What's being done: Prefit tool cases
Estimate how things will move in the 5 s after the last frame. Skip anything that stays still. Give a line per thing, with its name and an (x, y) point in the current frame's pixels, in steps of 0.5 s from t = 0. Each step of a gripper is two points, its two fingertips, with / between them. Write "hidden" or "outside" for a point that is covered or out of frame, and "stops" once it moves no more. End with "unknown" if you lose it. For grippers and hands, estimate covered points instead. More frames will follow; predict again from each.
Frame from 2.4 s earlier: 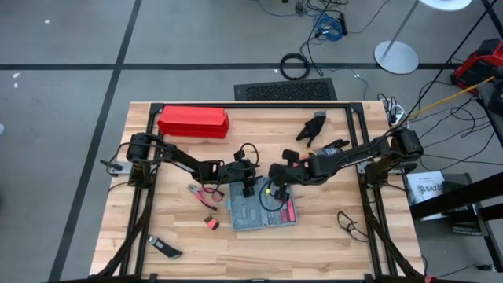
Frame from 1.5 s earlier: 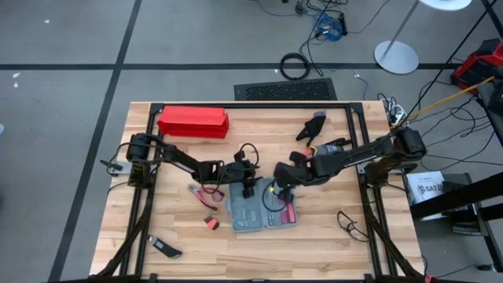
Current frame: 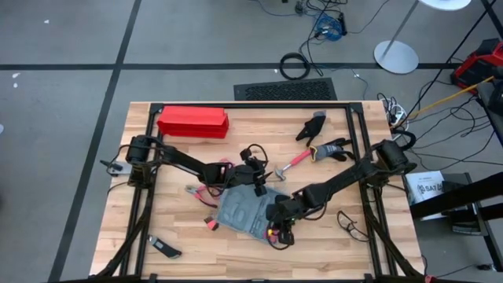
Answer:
grey plastic tool case: (251, 212) (263, 204) (272, 198) (273, 200) stops
pink-handled screwdriver: (277, 225) (290, 211) (300, 201) (301, 202) (301, 202) (301, 202) (301, 202) (301, 202) (303, 197) (309, 181) (312, 174)
robot's left gripper: (269, 161)/(273, 171) (264, 163)/(268, 173) (268, 167)/(270, 177) (269, 172)/(270, 182) stops
robot's right gripper: (273, 230)/(273, 230) (291, 210)/(291, 210) (297, 183)/(297, 183) (295, 178)/(296, 178) (294, 183)/(298, 180) (298, 183)/(302, 180) (296, 183)/(300, 180) (296, 184)/(300, 181) (295, 184)/(298, 182) (285, 172)/(285, 172) (291, 176)/(291, 176)

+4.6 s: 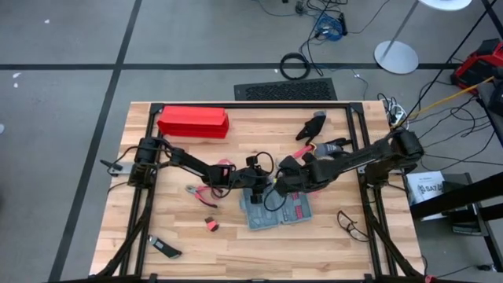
robot's right gripper: (286, 170)/(286, 170) (292, 178)/(292, 178) (293, 189)/(294, 182) (290, 192)/(291, 186) (289, 187)/(289, 186) (305, 169)/(305, 169) (299, 169)/(301, 167) (289, 195)/(290, 193) (289, 202)/(292, 199) stops

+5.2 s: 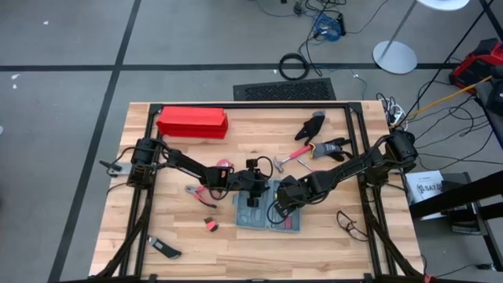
grey plastic tool case: (269, 204) (270, 204) (277, 205) (278, 205) stops
robot's left gripper: (269, 180)/(269, 191) (270, 181)/(270, 191) (270, 182)/(270, 192) (270, 181)/(270, 191) (270, 182)/(270, 192) (270, 182)/(270, 192) (270, 182)/(270, 192) (271, 183)/(270, 193) (271, 183)/(270, 193) (270, 183)/(270, 193) (271, 191)/(268, 201)
robot's right gripper: (288, 204)/(292, 201) (288, 200)/(288, 199) (289, 193)/(289, 193) (292, 195)/(294, 192) (292, 198)/(296, 191) (296, 191)/(296, 189) (299, 183)/(299, 183) (295, 192)/(299, 187) (297, 187)/(300, 185) (298, 179)/(298, 179) (300, 180)/(301, 179)

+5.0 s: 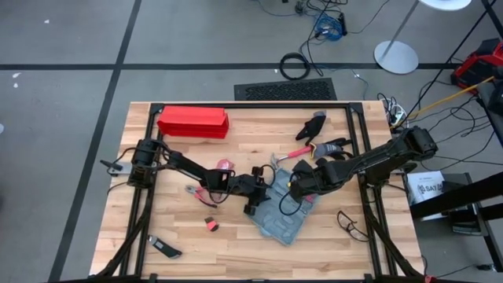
grey plastic tool case: (282, 206) (278, 209) (272, 212) (266, 216) (266, 216) (268, 215) (277, 214) (282, 216) (282, 218) (281, 217) (274, 217)
pink bit holder: hidden (284, 189) (281, 193) (279, 198) (281, 199) hidden hidden hidden hidden hidden hidden
robot's left gripper: (271, 191)/(268, 201) (271, 188)/(269, 199) (270, 183)/(270, 193) (269, 181)/(269, 191) (272, 184)/(273, 194) (274, 186)/(276, 195) (274, 186)/(275, 195) (276, 190)/(277, 199) (274, 189)/(275, 199) stops
robot's right gripper: (300, 180)/(301, 179) (302, 183)/(303, 182) (303, 195)/(303, 195) (299, 200)/(299, 200) (286, 197)/(286, 197) (280, 205)/(280, 205) (285, 195)/(285, 195) (293, 191)/(293, 191) (296, 191)/(296, 191) (296, 195)/(296, 195) (293, 205)/(293, 205)

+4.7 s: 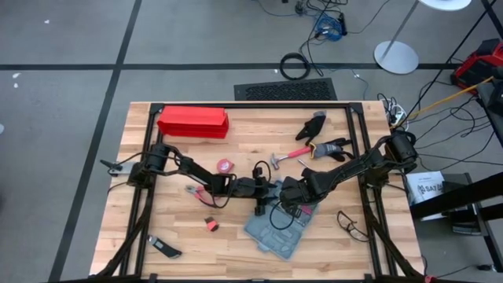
grey plastic tool case: (281, 217) (270, 216) (265, 212) (263, 211) (262, 210) (260, 209) (254, 205) stops
robot's left gripper: (274, 188)/(275, 198) (273, 185)/(275, 195) (272, 184)/(274, 194) (271, 181)/(272, 191) (258, 191)/(258, 191) (259, 194)/(259, 194) (259, 193)/(259, 193) (260, 193)/(260, 193) stops
robot's right gripper: (295, 196)/(295, 196) (289, 203)/(289, 203) (285, 198)/(285, 198) (285, 194)/(285, 194) (283, 195)/(283, 195) (279, 196)/(279, 196) (269, 196)/(269, 196) (267, 183)/(268, 183) (267, 184)/(267, 184) (274, 189)/(274, 189) (272, 198)/(272, 198)

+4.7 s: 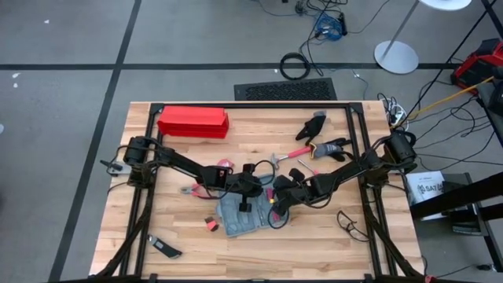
grey plastic tool case: (253, 206) (255, 206) (257, 205) (257, 203) (256, 199) (256, 198) (253, 193) stops
pink bit holder: (270, 194) (267, 183) (265, 172) (263, 166) stops
robot's right gripper: (274, 192)/(274, 192) (271, 192)/(271, 192) (272, 180)/(272, 180) (276, 197)/(276, 197) (281, 206)/(281, 206) (283, 205)/(283, 205) (271, 202)/(271, 202) (270, 202)/(270, 202) (270, 213)/(272, 206) (268, 214)/(270, 207) (269, 210)/(269, 209)

